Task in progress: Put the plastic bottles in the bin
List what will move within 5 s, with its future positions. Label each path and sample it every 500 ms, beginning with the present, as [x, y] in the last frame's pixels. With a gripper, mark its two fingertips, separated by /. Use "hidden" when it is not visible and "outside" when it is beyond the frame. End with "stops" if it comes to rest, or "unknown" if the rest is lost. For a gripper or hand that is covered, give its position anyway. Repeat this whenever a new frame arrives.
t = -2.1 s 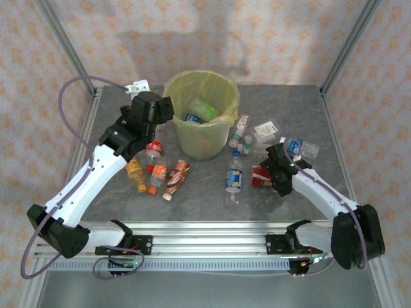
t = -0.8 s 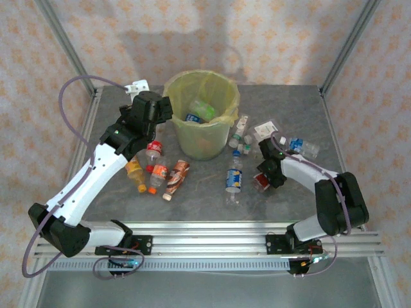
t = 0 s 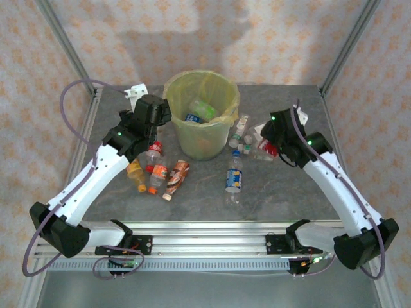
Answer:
red-label tea bottle: [276, 135] [254, 81] [228, 81] [202, 82] [205, 96] [209, 110] [211, 119] stops
left gripper: [166, 105]/[132, 110] [156, 108]/[118, 122] [155, 108]/[116, 123] [153, 108]/[114, 124] [155, 109]/[115, 124] [156, 109]/[116, 123] [155, 110]/[115, 123] [152, 112]/[111, 124] [149, 120]/[111, 134] [145, 134]/[114, 150] [142, 147]/[116, 166]
right gripper: [265, 131]/[283, 143] [242, 81]/[263, 89] [217, 83]/[238, 87] [192, 86]/[213, 85] [196, 96]/[216, 97] [200, 107]/[219, 109] [202, 113]/[222, 116] [200, 113]/[224, 116] [205, 110]/[231, 112] [215, 104]/[240, 106] [225, 98]/[249, 100]

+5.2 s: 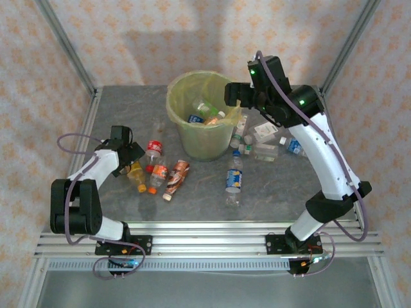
orange juice bottle: [134, 169] [130, 164] [125, 160] [123, 136] [145, 90] [186, 70] [198, 81] [194, 101] [190, 111] stops
left gripper: [141, 153]/[117, 172] [135, 149]/[113, 167] [129, 146]/[109, 161] [128, 124]/[109, 137] [152, 80]/[134, 87] [195, 62]/[176, 62] [208, 74]/[191, 71] [205, 86]/[185, 83] [203, 87]/[176, 85] [195, 93]/[164, 93] [179, 117]/[148, 117]
right gripper: [229, 96]/[253, 98] [228, 96]/[253, 98] [228, 96]/[252, 98] [230, 97]/[254, 101] [233, 100]/[258, 106] [232, 100]/[257, 106] [231, 101]/[256, 108] [231, 102]/[256, 108] [231, 102]/[256, 108] [231, 103]/[256, 110] [233, 105]/[257, 113]

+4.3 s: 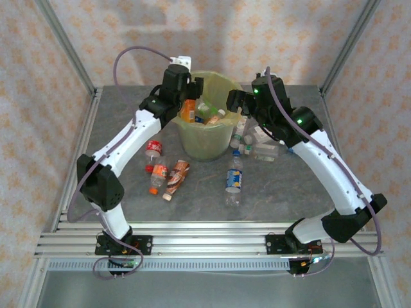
clear bottle with orange cap and label: [159, 174] [159, 174] [159, 174] [159, 174] [159, 174] [159, 174] [160, 174] [164, 172] [167, 169] [169, 167] [168, 163]
left gripper: [201, 84]/[171, 83] [185, 107]/[155, 107] [170, 131]/[138, 131] [163, 152]/[133, 152] [168, 168]/[144, 165] [170, 170]/[148, 167] [171, 171]/[151, 168] [174, 171]/[156, 166] [176, 168]/[160, 164] [178, 166]/[162, 162] [176, 162]/[161, 159]
right gripper: [231, 102]/[256, 108] [232, 104]/[257, 112] [234, 106]/[258, 115] [240, 112]/[262, 123] [251, 123]/[272, 137] [259, 134]/[280, 148] stops

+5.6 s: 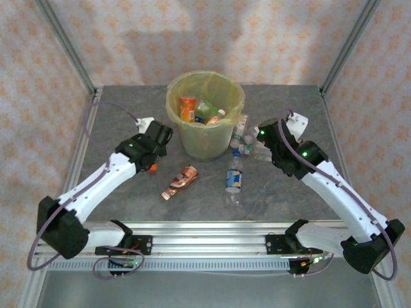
clear bottle with orange cap and label: [158, 149] [156, 104] [184, 76] [190, 84] [190, 100] [189, 116] [191, 118] stops
left gripper: [166, 148]/[150, 144] [164, 104]/[148, 102] [192, 76]/[175, 73] [199, 79]/[182, 76] [200, 88]/[182, 85] [200, 98]/[182, 95] [182, 95]/[153, 92] [173, 141]/[144, 139] [184, 175]/[161, 164] [185, 177]/[165, 167] [186, 179]/[168, 169]

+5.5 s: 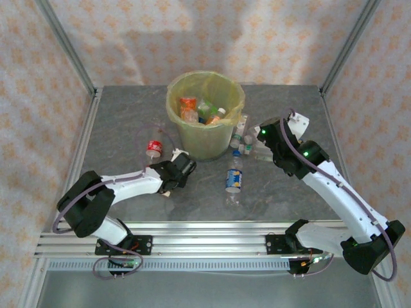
brown coffee bottle: [179, 179] [180, 178] [178, 172] [169, 149] [159, 125] [168, 109] [189, 99] [210, 89] [211, 103] [209, 106] [209, 106]
left gripper: [187, 182]/[171, 171] [187, 181]/[173, 172] [186, 175]/[172, 168] [178, 151]/[162, 147] [170, 127]/[152, 126] [179, 110]/[160, 111] [199, 99]/[181, 99] [219, 89]/[202, 87] [216, 97]/[196, 94] [205, 90]/[176, 90] [191, 90]/[157, 93]

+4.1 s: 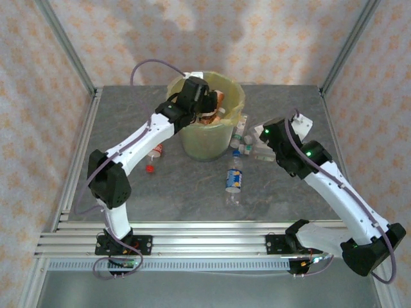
clear square bottle with green neck: [262, 151] [262, 151] [262, 151] [262, 151] [262, 151] [262, 151] [262, 153] [260, 157] [259, 158] stops
left gripper: [215, 98]/[195, 95] [203, 90]/[172, 90] [189, 92]/[155, 94] [181, 97]/[146, 100] [180, 99]/[145, 101] [180, 99]/[145, 101] [180, 99]/[145, 101] [180, 99]/[145, 101] [183, 101]/[148, 101] [187, 102]/[152, 100] [190, 103]/[155, 99]
right gripper: [263, 136]/[283, 151] [260, 136]/[282, 151] [255, 136]/[279, 149] [252, 129]/[278, 143] [252, 128]/[278, 141] [251, 128]/[278, 141] [252, 131]/[279, 145] [253, 139]/[281, 154] [252, 145]/[281, 159] [251, 151]/[280, 163] [249, 155]/[279, 166]

